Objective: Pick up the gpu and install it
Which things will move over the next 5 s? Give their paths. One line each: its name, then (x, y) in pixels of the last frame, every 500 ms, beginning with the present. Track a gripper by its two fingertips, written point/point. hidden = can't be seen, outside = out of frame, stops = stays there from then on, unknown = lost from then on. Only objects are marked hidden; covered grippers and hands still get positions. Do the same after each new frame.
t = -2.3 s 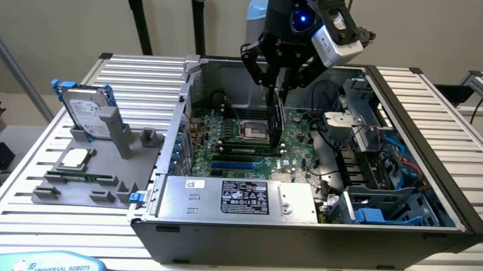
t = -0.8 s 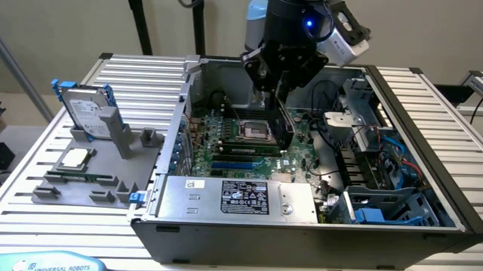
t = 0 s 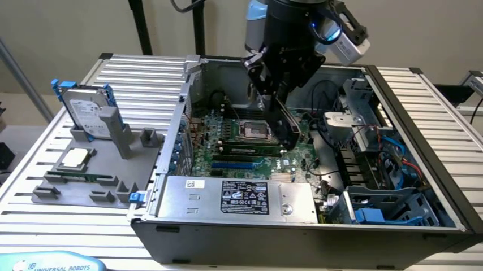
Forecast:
gripper: (278, 106)/(269, 108) (277, 107)/(270, 110) (277, 108)/(270, 111) (277, 109)/(270, 112) (276, 110)/(270, 114) (276, 111)/(270, 116) (275, 113)/(271, 117) (275, 114)/(271, 119) (274, 115)/(271, 121) stops

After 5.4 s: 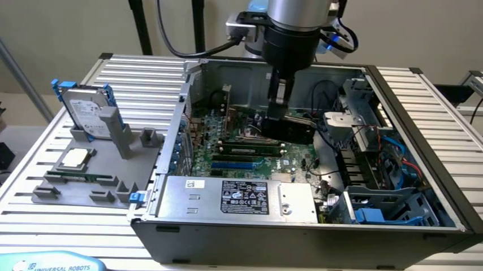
black graphics card: (269, 122) (267, 123) (265, 125) (254, 130) (242, 134) (237, 138) (235, 142) (233, 145) (232, 148) stops
gripper: (273, 120)/(272, 126) (272, 122)/(272, 128) (267, 124)/(267, 130) (255, 127)/(255, 133) (244, 130)/(243, 136) (239, 135)/(239, 141) (238, 139)/(238, 145) (238, 141)/(237, 148) (237, 144)/(236, 151) stops

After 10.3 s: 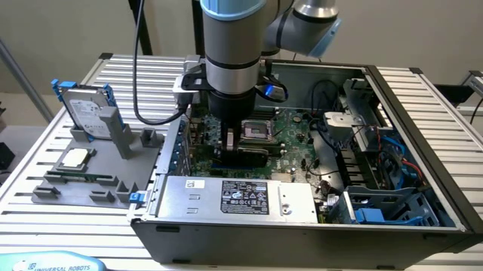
gripper: (231, 152)/(231, 159) (231, 153)/(230, 159) (231, 153)/(231, 159) (231, 153)/(230, 159) (230, 152)/(229, 159) (229, 152)/(229, 158) (229, 152)/(229, 158) (229, 153)/(229, 160) (229, 153)/(228, 160) (229, 148)/(229, 159) (229, 140)/(229, 152)

